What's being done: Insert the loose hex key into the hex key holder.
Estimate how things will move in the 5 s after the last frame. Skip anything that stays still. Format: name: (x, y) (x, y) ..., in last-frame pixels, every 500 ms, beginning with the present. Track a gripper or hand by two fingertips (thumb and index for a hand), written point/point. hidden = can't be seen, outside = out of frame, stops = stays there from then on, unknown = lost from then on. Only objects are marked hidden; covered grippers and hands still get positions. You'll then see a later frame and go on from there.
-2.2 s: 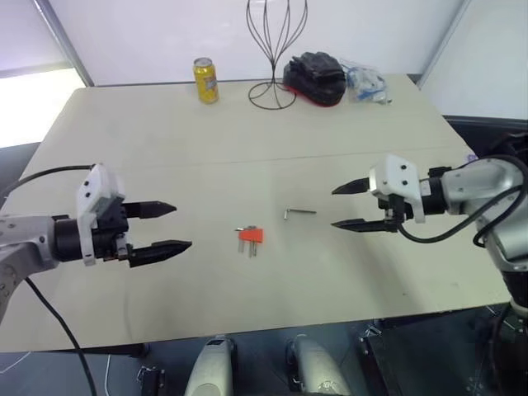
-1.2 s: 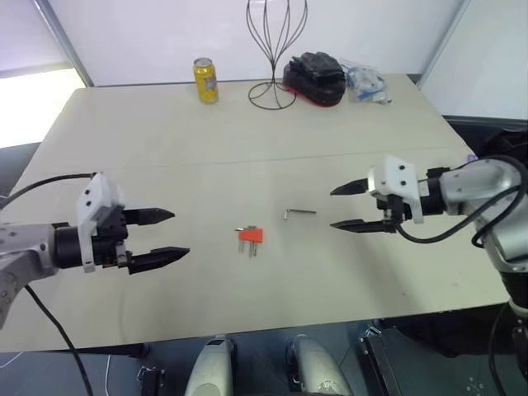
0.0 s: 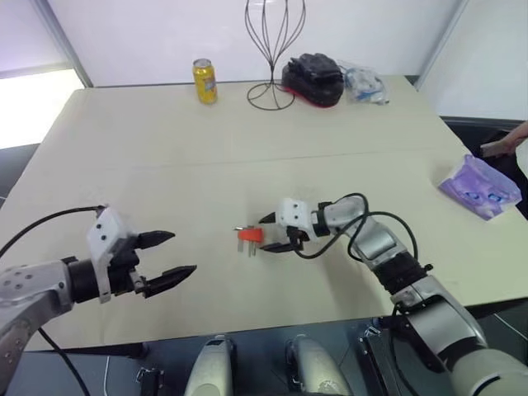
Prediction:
orange hex key holder: (251, 237) (249, 236) (248, 237) (245, 236) (244, 236) (243, 235) (251, 199) (239, 167) (233, 162) stops
left gripper: (175, 235)/(197, 266) (174, 237)/(196, 269) (174, 236)/(196, 268) (174, 233)/(196, 265) (174, 232)/(197, 265) (174, 231)/(197, 264) (175, 203)/(199, 232) (205, 162)/(223, 190) (219, 153)/(234, 180) (225, 155)/(237, 177) (231, 162)/(239, 173)
right gripper: (258, 222)/(259, 247) (256, 223)/(257, 247) (262, 221)/(261, 244) (261, 223)/(259, 244) (257, 225)/(254, 242) (252, 227)/(249, 241) (259, 201)/(258, 193) (251, 172)/(247, 155) (247, 167)/(242, 148) stops
human hand: (493, 146)/(488, 155) (510, 141)/(504, 151) (493, 131)/(488, 142) (465, 128)/(463, 137) (462, 132)/(460, 140) (459, 136)/(458, 143) (455, 131)/(454, 139) (455, 131)/(454, 139) (457, 126)/(457, 135) (460, 122)/(461, 132) (465, 123)/(466, 133)

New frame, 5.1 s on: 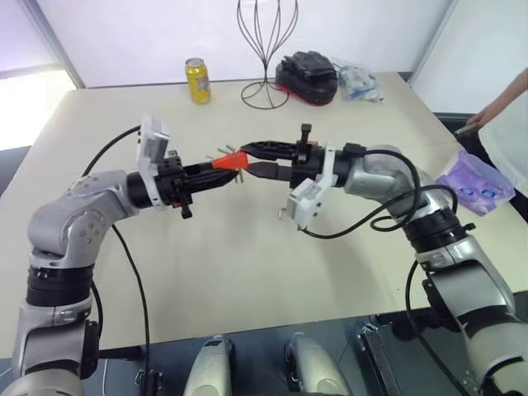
orange hex key holder: (230, 162) (232, 162) (232, 161) (232, 161) (231, 161) (230, 161) (231, 160) (230, 160) (224, 162) (217, 170) (213, 173)
left gripper: (232, 163)/(239, 172) (232, 164)/(240, 172) (235, 163)/(243, 171) (232, 158)/(245, 170) (228, 152)/(246, 169) (228, 149)/(247, 166) (235, 152)/(247, 163) (238, 154)/(245, 161) (233, 158)/(240, 165) (226, 167)/(232, 173) (221, 169)/(228, 175)
right gripper: (245, 168)/(239, 148) (246, 168)/(241, 148) (247, 168)/(242, 147) (247, 167)/(241, 147) (245, 167)/(240, 146) (245, 168)/(239, 147) (244, 167)/(239, 146) (248, 178)/(243, 145) (261, 187)/(258, 162) (277, 188)/(276, 200) (282, 191)/(282, 204)

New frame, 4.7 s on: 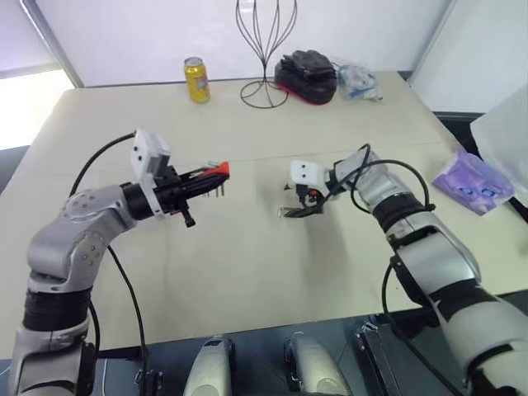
orange hex key holder: (214, 173) (212, 173) (219, 163) (221, 154) (222, 152) (222, 152) (223, 153) (224, 153) (224, 153) (221, 145) (222, 145)
silver hex key: (292, 210) (295, 198) (286, 94) (252, 108) (231, 112) (228, 115) (228, 115) (224, 121) (226, 121) (227, 123) (230, 143)
left gripper: (223, 170)/(229, 176) (220, 169)/(227, 175) (228, 158)/(233, 164) (229, 149)/(236, 155) (230, 147)/(237, 153) (230, 148)/(237, 153) (231, 148)/(237, 154) (231, 148)/(238, 154) (231, 148)/(238, 153) (229, 139)/(235, 144) (229, 139)/(235, 144)
right gripper: (284, 188)/(284, 215) (281, 193)/(281, 197) (285, 71)/(280, 74) (253, 84)/(248, 88) (228, 89)/(223, 93) (224, 92)/(219, 96) (225, 92)/(219, 95) (220, 98)/(214, 102) (222, 98)/(216, 102) (223, 98)/(217, 102) (236, 111)/(216, 132)

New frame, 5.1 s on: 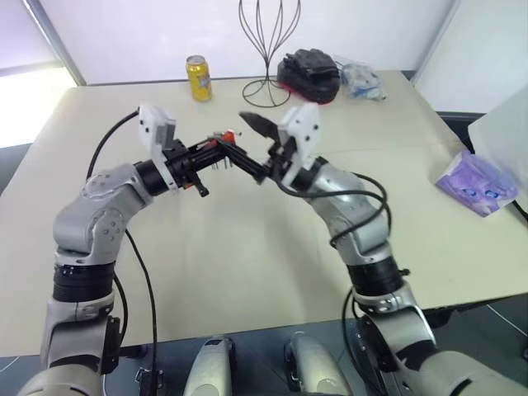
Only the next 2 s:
orange hex key holder: (222, 144) (254, 181) (287, 207) (280, 209) (280, 212)
silver hex key: (230, 147) (264, 184) (296, 210) (290, 213) (290, 213)
left gripper: (229, 139)/(235, 144) (260, 177)/(266, 181) (291, 202)/(299, 208) (272, 197)/(289, 210) (240, 181)/(257, 207)
right gripper: (239, 114)/(215, 138) (318, 166)/(300, 194) (346, 165)/(324, 195) (342, 169)/(321, 198) (342, 184)/(328, 215)

